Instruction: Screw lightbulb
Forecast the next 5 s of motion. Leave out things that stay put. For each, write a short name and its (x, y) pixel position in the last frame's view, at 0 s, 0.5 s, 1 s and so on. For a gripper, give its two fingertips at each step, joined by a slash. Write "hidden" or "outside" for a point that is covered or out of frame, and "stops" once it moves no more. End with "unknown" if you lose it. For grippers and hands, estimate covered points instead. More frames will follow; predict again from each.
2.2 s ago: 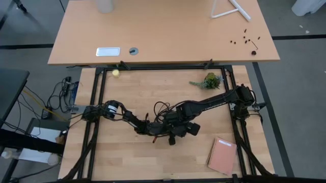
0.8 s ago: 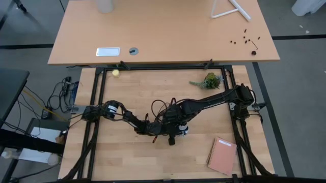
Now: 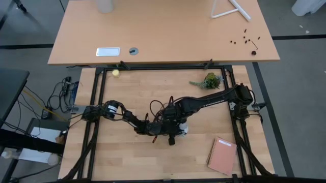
robot's right gripper: (175, 128)/(181, 119) (182, 133)/(176, 123) (187, 129)/(176, 124) (186, 128)/(175, 124) (184, 130)/(178, 124) (180, 132)/(180, 123) (176, 128)/(183, 123) (175, 126)/(183, 123) (175, 127)/(184, 119) (180, 135)/(182, 123) (186, 134)/(176, 125)

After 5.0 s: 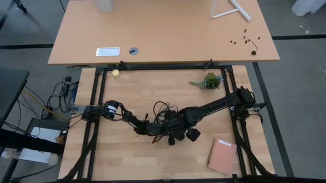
robot's right gripper: (186, 134)/(176, 125) (186, 131)/(176, 124) (182, 130)/(176, 124) (174, 129)/(177, 121) (173, 127)/(179, 120) (174, 129)/(178, 119) (179, 132)/(174, 120) (184, 130)/(174, 121) stops

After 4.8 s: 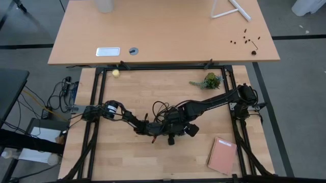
robot's right gripper: (184, 130)/(174, 121) (183, 130)/(177, 122) (178, 130)/(182, 122) (175, 128)/(183, 122) (177, 124)/(183, 116) (192, 130)/(197, 119) (188, 131)/(191, 121) (179, 131)/(181, 120) (178, 129)/(179, 119) (177, 125)/(179, 116) (172, 125)/(176, 116)

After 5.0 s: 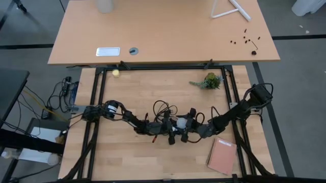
robot's right gripper: (172, 125)/(176, 116) (173, 131)/(175, 119) (182, 133)/(182, 119) (186, 132)/(183, 119) (184, 134)/(179, 121) (184, 136)/(179, 125) (182, 135)/(177, 123) (183, 135)/(178, 123) (182, 134)/(178, 121) stops

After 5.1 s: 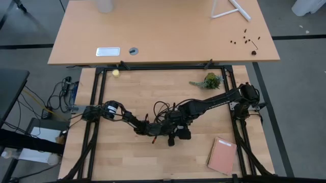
robot's right gripper: (181, 132)/(181, 121) (178, 132)/(182, 124) (176, 129)/(182, 124) (175, 128)/(181, 121) (180, 134)/(178, 124) (186, 136)/(176, 125) (183, 133)/(173, 124) (185, 135)/(176, 125) (184, 135)/(177, 125) (183, 134)/(178, 125) (181, 134)/(181, 125)

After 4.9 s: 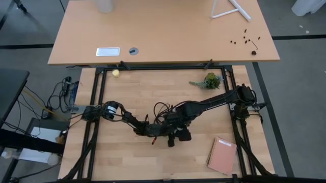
robot's right gripper: (182, 134)/(180, 125) (179, 133)/(183, 126) (178, 133)/(184, 127) (175, 133)/(183, 125) (177, 132)/(180, 121) (183, 134)/(176, 123) (182, 135)/(176, 124) (182, 136)/(177, 125) (182, 136)/(178, 125) (182, 134)/(179, 125) (180, 132)/(181, 123)

